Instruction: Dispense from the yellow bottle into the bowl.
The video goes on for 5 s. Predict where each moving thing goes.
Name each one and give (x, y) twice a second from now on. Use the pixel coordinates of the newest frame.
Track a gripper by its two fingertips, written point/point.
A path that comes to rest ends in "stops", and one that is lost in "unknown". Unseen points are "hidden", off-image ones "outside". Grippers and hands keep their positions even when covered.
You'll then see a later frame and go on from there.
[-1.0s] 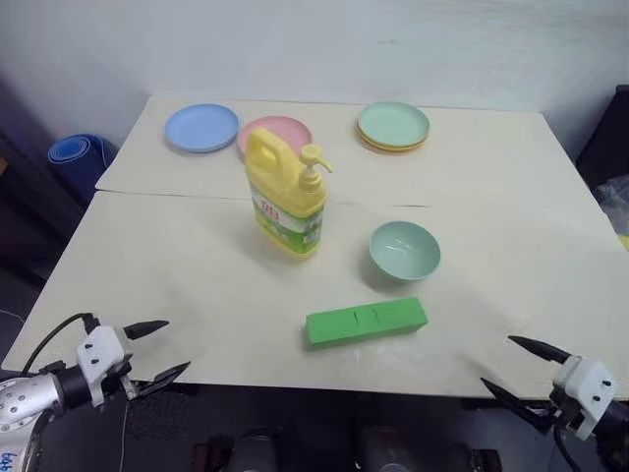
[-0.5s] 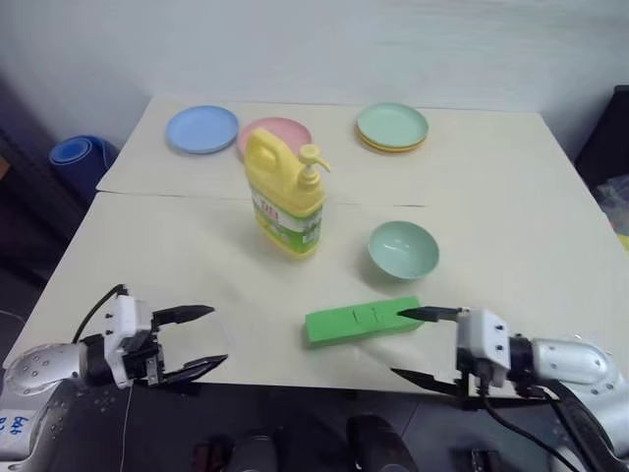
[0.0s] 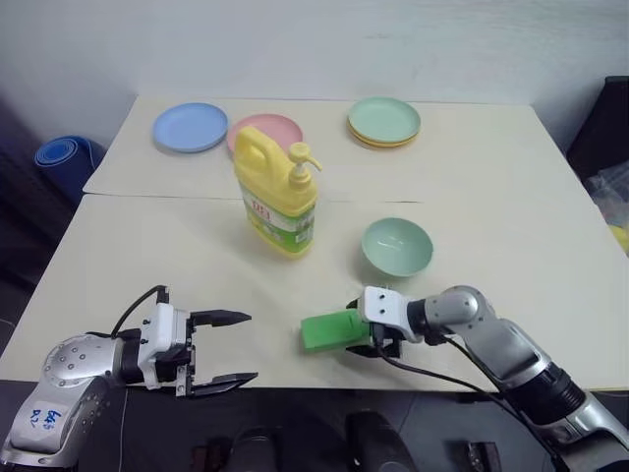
green foam block: (360, 325) (378, 327) (536, 286) (561, 278) (560, 278) (558, 278) hidden hidden hidden (548, 278) (558, 278)
mint green bowl: (397, 248) (400, 248) (396, 246) (395, 246) (394, 246) (394, 246) (364, 216) (329, 179) (324, 186) (321, 194) (394, 230)
yellow pump bottle: (276, 193) (280, 193) (274, 193) (269, 193) (269, 193) (269, 193) (265, 192) (259, 191) (259, 191) (262, 198) (269, 194)
left gripper: (252, 317)/(258, 375) (263, 308)/(272, 365) (279, 282)/(289, 339) (278, 272)/(290, 326) (270, 263)/(286, 313) (262, 254)/(282, 301) (283, 179)/(295, 204) (314, 116)/(318, 120) (313, 127)/(316, 131) (313, 142)/(317, 146) (258, 100)/(262, 105)
right gripper: (346, 307)/(345, 349) (378, 309)/(367, 343) (533, 262)/(515, 275) (515, 250)/(498, 256) (445, 251)/(429, 259) (374, 252)/(361, 262) (350, 231)/(338, 243) (320, 204)/(311, 218) (317, 209)/(307, 224) (314, 215)/(305, 230) (384, 246)/(374, 257)

